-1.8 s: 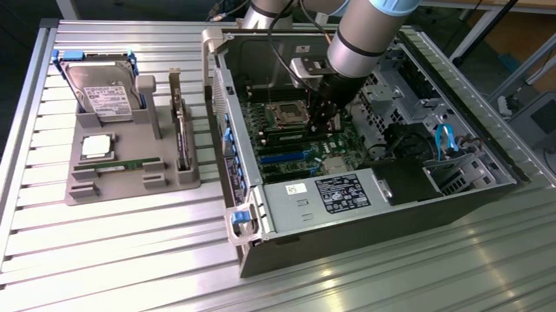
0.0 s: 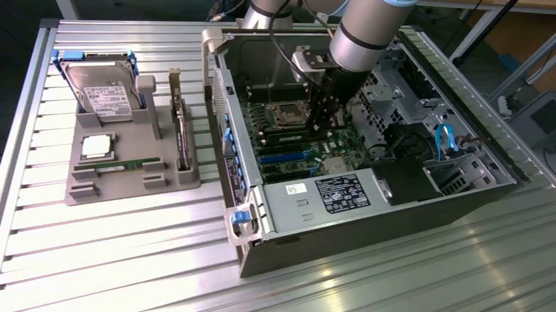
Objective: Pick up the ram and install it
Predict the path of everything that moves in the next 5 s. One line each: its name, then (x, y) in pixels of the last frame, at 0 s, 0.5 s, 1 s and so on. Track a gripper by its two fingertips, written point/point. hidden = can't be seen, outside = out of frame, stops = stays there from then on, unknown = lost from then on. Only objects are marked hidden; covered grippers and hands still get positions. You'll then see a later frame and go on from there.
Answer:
black robot gripper: (314, 134)/(310, 124) (317, 126)/(313, 116) (321, 118)/(316, 107) (324, 110)/(319, 99) (328, 103)/(322, 92) (331, 96)/(325, 86) (334, 91)/(328, 82) stops

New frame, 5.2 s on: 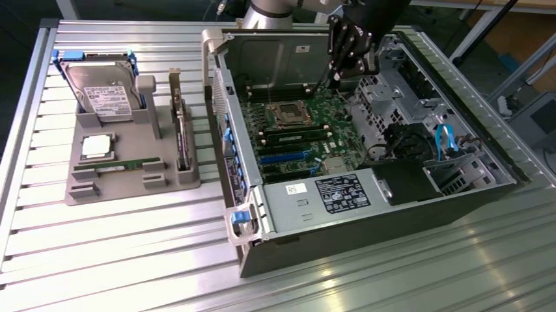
black robot gripper: (333, 88)/(331, 84) (336, 86)/(334, 83) (339, 85)/(337, 82) (342, 84)/(341, 81) (351, 84)/(349, 81) (360, 84)/(358, 81) (361, 85)/(359, 81) (358, 90)/(356, 86) (355, 95)/(353, 92) (352, 101)/(350, 97) (348, 107)/(347, 104)

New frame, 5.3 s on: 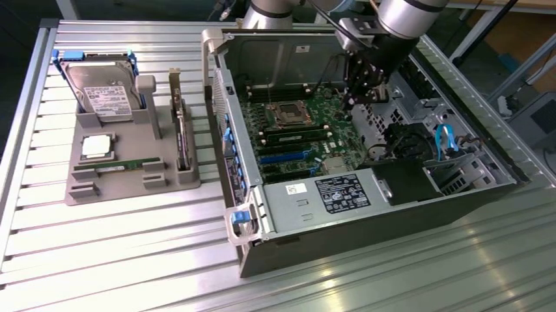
black robot gripper: (347, 109)/(346, 106) (345, 113)/(343, 109) (343, 116)/(342, 113) (342, 119)/(341, 115) (342, 120)/(340, 116) (341, 121)/(340, 117) (341, 121)/(339, 118) (341, 122)/(339, 119) (338, 122)/(337, 119) (335, 123)/(333, 119) (332, 123)/(330, 120)

